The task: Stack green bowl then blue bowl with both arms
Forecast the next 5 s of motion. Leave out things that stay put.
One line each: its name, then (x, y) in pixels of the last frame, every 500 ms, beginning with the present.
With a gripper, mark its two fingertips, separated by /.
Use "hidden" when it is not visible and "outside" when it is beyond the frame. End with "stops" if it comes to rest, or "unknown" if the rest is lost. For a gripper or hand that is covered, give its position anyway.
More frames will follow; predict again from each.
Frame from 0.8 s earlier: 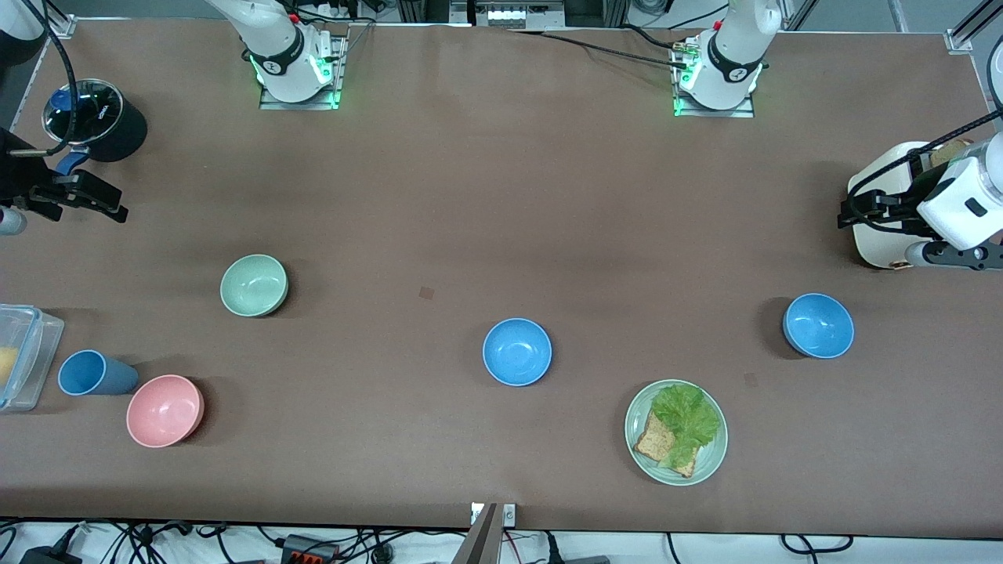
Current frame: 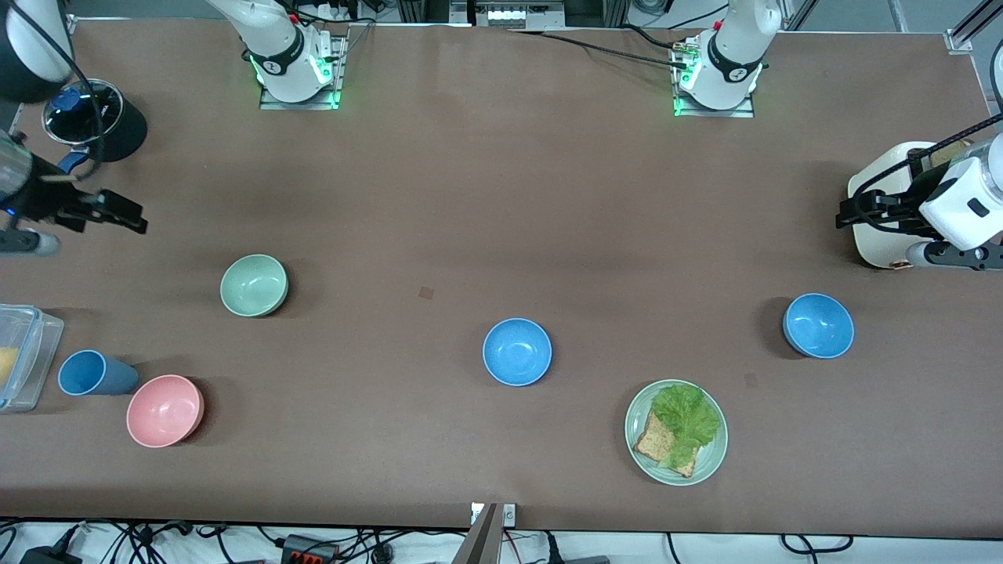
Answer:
green bowl: (254, 285) (254, 285) (254, 285) (256, 283) (290, 279) (392, 267) (494, 246) (525, 238) stops
blue bowl: (818, 326) (818, 326) (818, 326) (818, 326) (818, 326) (818, 326) (818, 315) (837, 267) (897, 195) (908, 158) (843, 207)
robot's left gripper: (839, 223)/(897, 226) (838, 223)/(895, 227) (829, 248)/(884, 251) (813, 295)/(863, 297) (836, 310)/(883, 316) (826, 319)/(866, 324) (834, 320)/(841, 322) (866, 279)/(868, 280) (931, 211)/(933, 212) (941, 184)/(943, 185) (872, 229)/(875, 230)
robot's right gripper: (87, 228)/(144, 229) (168, 276)/(214, 277) (205, 283)/(244, 284) (218, 281)/(234, 282) (244, 279)/(246, 279) (369, 265)/(371, 265) (463, 243)/(465, 243) (493, 234)/(495, 235) (474, 241)/(502, 245) (356, 253)/(406, 266) (263, 289)/(313, 303)

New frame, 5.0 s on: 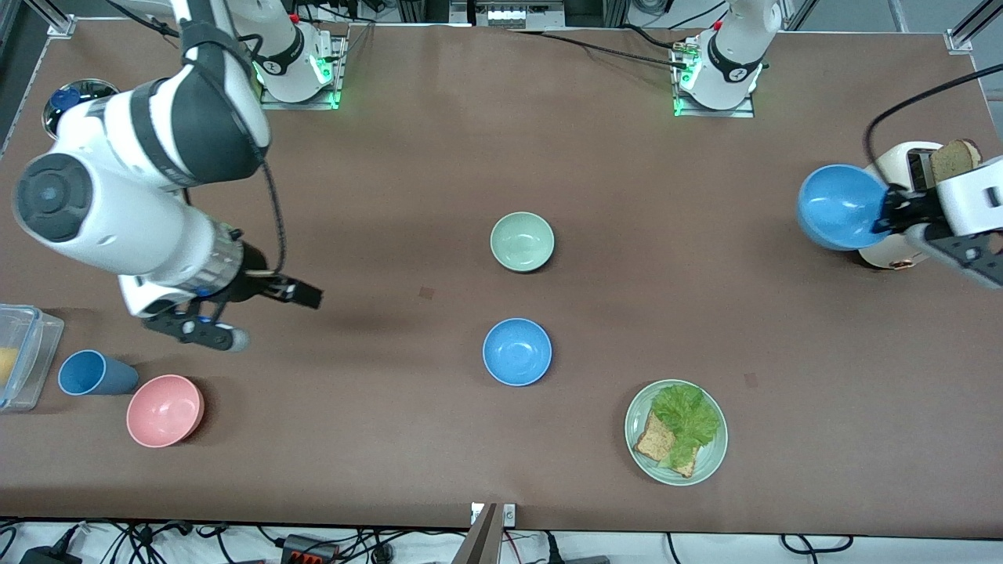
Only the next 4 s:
blue bowl: (843, 207) (703, 210) (625, 240) (549, 244) (522, 238) stops
robot's left gripper: (872, 229)/(875, 230) (740, 228)/(743, 229) (662, 251)/(665, 252) (583, 252)/(585, 252) (552, 245)/(554, 246) (549, 241)/(551, 241) (544, 239)/(556, 242) (584, 249)/(614, 254) (698, 262)/(751, 261)
robot's right gripper: (263, 289)/(313, 303) (143, 292)/(199, 304) (54, 268)/(115, 271) (58, 240)/(118, 244) (65, 227)/(125, 231) (74, 208)/(133, 211) (74, 208)/(133, 211) (72, 210)/(131, 214) (64, 210)/(125, 214)

